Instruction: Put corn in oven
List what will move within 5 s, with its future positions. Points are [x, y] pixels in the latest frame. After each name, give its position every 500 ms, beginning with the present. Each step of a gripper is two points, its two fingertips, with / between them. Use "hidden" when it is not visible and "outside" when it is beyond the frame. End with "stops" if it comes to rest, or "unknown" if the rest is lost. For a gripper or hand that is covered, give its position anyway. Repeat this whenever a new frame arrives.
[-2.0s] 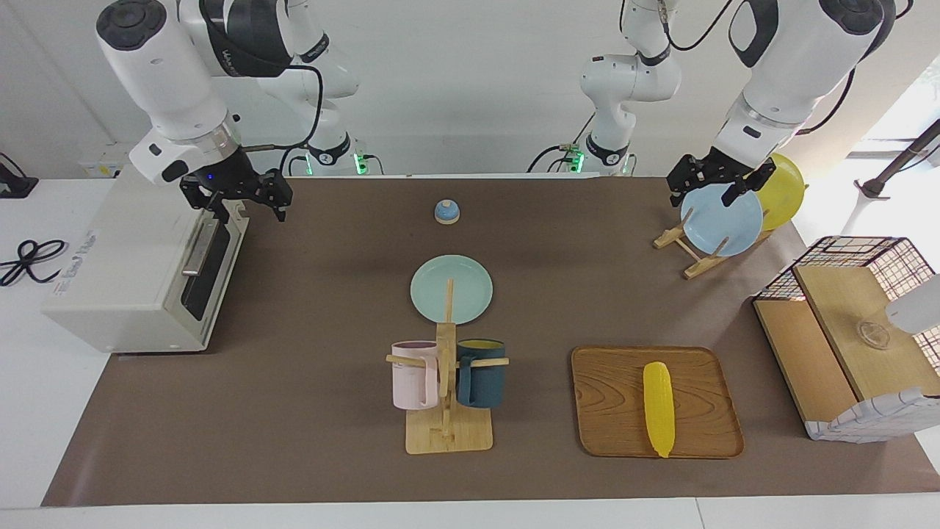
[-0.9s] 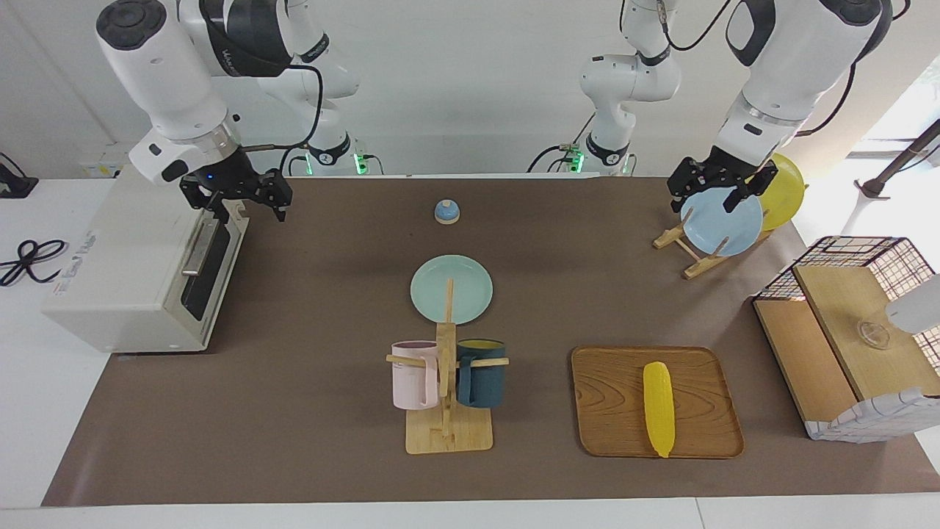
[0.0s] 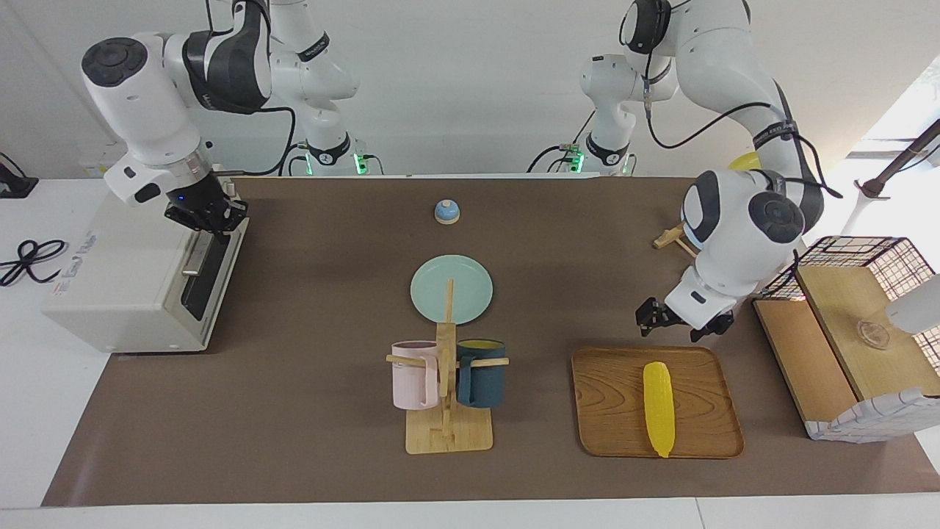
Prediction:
yellow corn cob: [660, 408] [660, 408] [660, 408] [659, 409] [656, 410] [653, 390] [583, 302] [500, 257] [478, 268] [456, 279] [453, 284]
oven door with glass window: [214, 273] [214, 273] [214, 273] [214, 273] [216, 273] [225, 275] [239, 279] [251, 285] stops
robot's left gripper: [647, 328]/[692, 333] [639, 380]/[685, 387] [634, 391]/[678, 399] [635, 394]/[677, 402] [642, 397]/[668, 403] [627, 366]/[654, 368] [555, 283]/[581, 284] [483, 251]/[507, 252] [447, 247]/[470, 248] [438, 270]/[459, 270] [436, 276]/[458, 276]
robot's right gripper: [226, 240]/[227, 240] [203, 247]/[204, 247] [204, 247]/[204, 247] [199, 246]/[199, 246] [201, 247]/[201, 247] [244, 256]/[244, 256] [274, 274]/[275, 274] [294, 292]/[294, 292] [299, 300]/[299, 300] [318, 299]/[318, 299] [317, 301]/[331, 300]

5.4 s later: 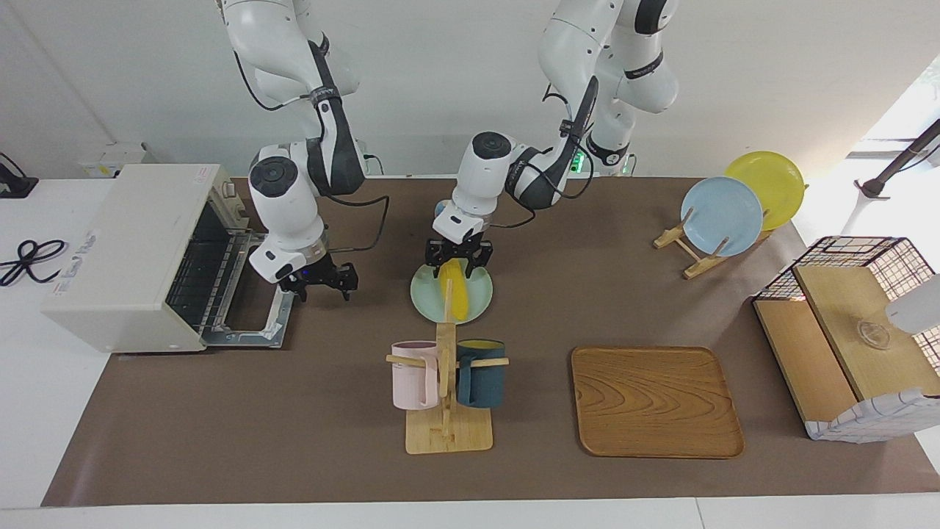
yellow corn cob: [454, 287] [449, 287] [449, 287] [449, 287] [449, 287] [451, 285] [429, 284] [384, 281] [295, 269] [222, 266] [199, 274]
pale green plate: [451, 288] [451, 288] [451, 288] [451, 288] [451, 288] [452, 288] [436, 285] [381, 284] [292, 270] [222, 266] [204, 274]
robot's left gripper: [437, 278]/[464, 278] [483, 262]/[522, 263] [594, 250]/[636, 249] [666, 215]/[713, 213] [670, 197]/[717, 195] [667, 221]/[714, 220] stops
robot's right gripper: [306, 299]/[345, 298] [310, 295]/[353, 293] [390, 275]/[434, 271] [485, 280]/[525, 278] [487, 291]/[506, 289] [488, 287]/[491, 287] [473, 280]/[474, 280] [430, 283]/[431, 283] [317, 263]/[318, 263] [265, 267]/[266, 268] [249, 271]/[250, 271]

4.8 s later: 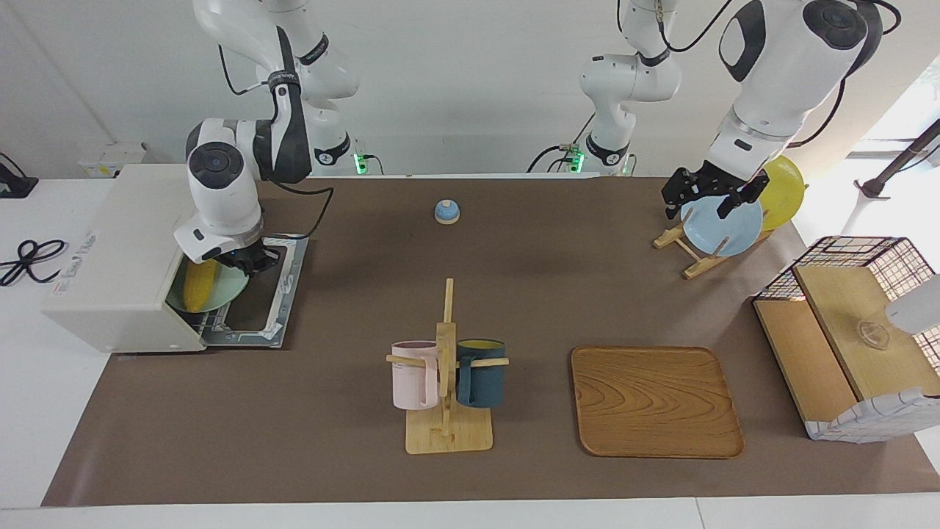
oven door with glass window: [257, 289] [257, 289] [257, 289] [257, 289] [257, 289] [257, 289] [257, 289] [253, 287] [238, 280] [215, 274] [214, 273]
robot's right gripper: [249, 274]/[251, 274] [245, 270]/[247, 270] [241, 270]/[245, 270] [237, 270]/[254, 272] [285, 276]/[286, 276] [315, 300]/[316, 300] [303, 305]/[304, 305] [293, 296]/[294, 296] [267, 275]/[268, 275] [201, 253]/[202, 253] [198, 241]/[200, 241]

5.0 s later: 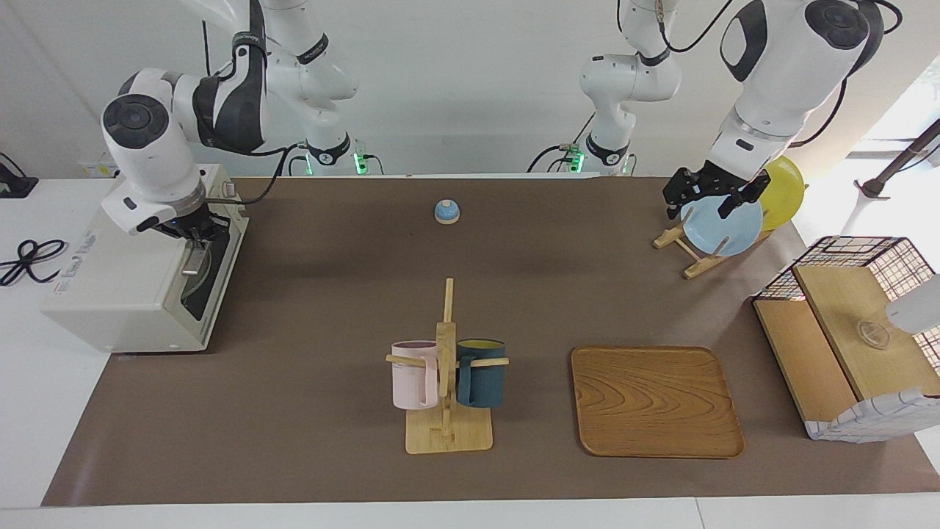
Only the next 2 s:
robot's right gripper: [199, 242]/[200, 242] [208, 231]/[242, 230] [233, 225]/[286, 220] stops

